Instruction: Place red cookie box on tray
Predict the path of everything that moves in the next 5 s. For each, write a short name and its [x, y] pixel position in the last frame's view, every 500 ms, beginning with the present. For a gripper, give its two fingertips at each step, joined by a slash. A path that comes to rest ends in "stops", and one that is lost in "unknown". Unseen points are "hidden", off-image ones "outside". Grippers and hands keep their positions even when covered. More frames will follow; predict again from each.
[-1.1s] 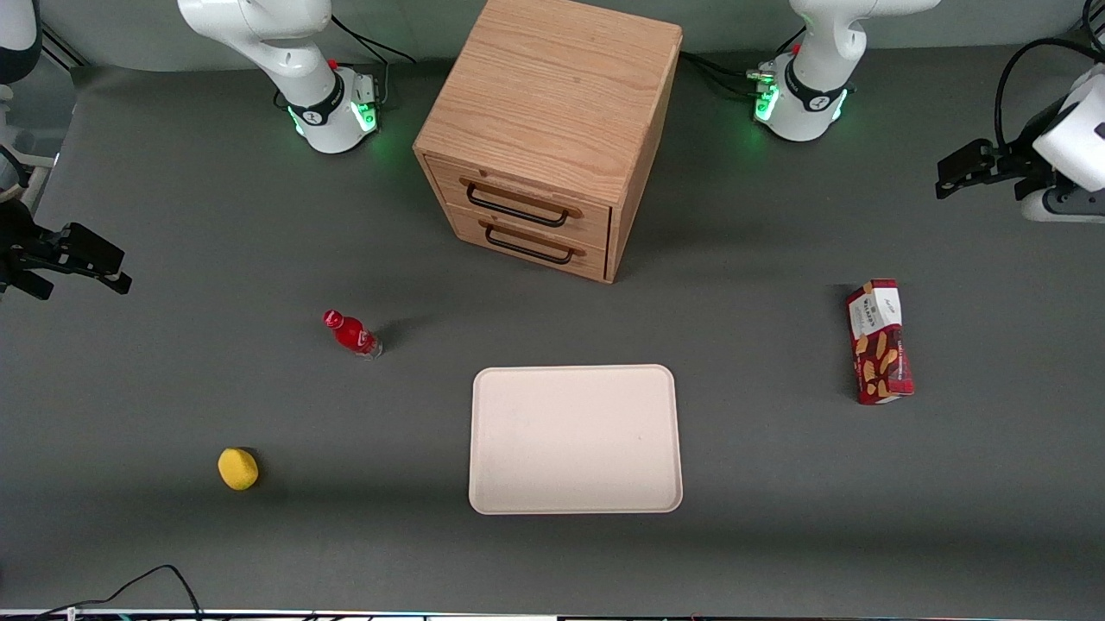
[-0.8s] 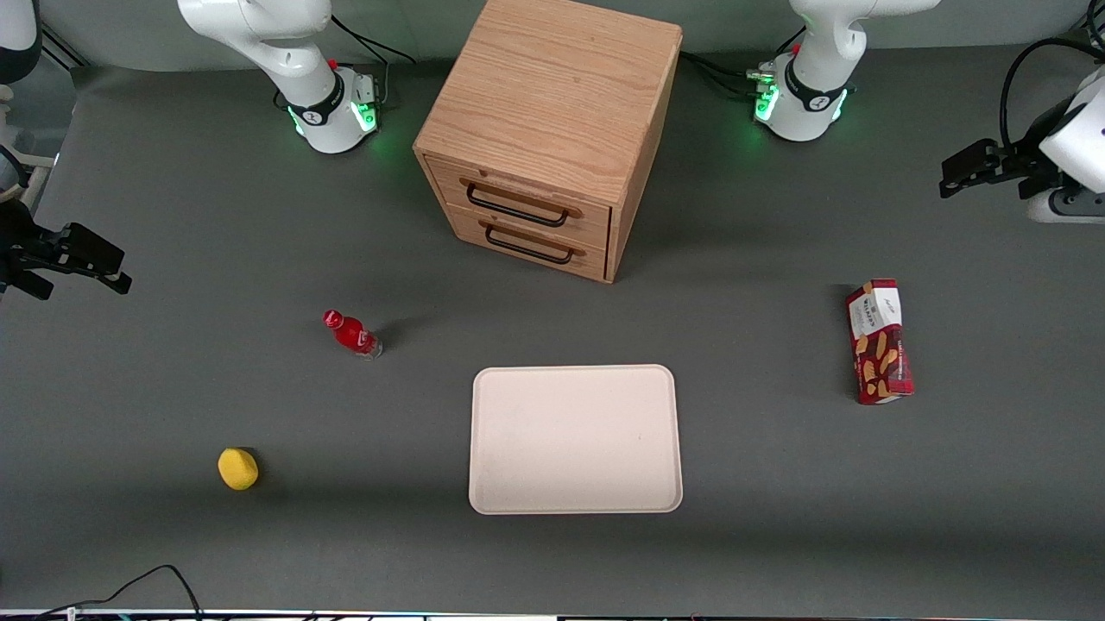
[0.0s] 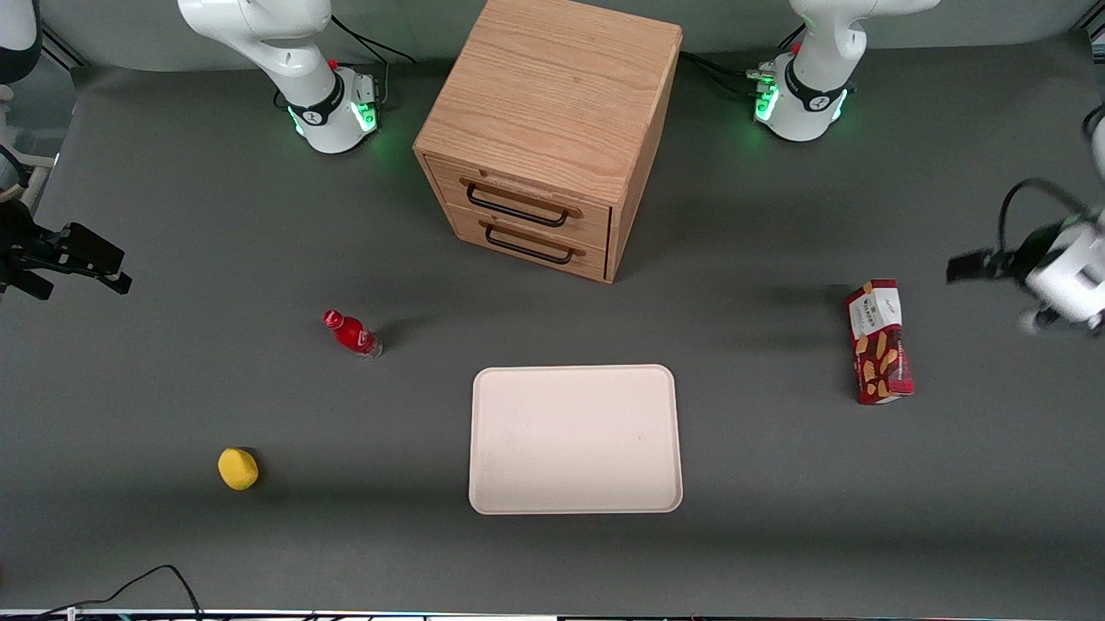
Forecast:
red cookie box: [879, 342] [879, 342] [882, 343] [911, 320] [953, 282] [860, 291] [707, 354] [667, 413] [662, 426] stops
gripper: [952, 273]/[1017, 274] [882, 346]/[935, 349] [874, 342]/[896, 344] [888, 343]/[893, 343] [964, 297]/[969, 298] [845, 267]/[851, 267] [697, 367]/[702, 366] [657, 420]/[661, 420] [658, 427]/[688, 426] [722, 380]/[783, 371] [939, 232]/[1016, 229]

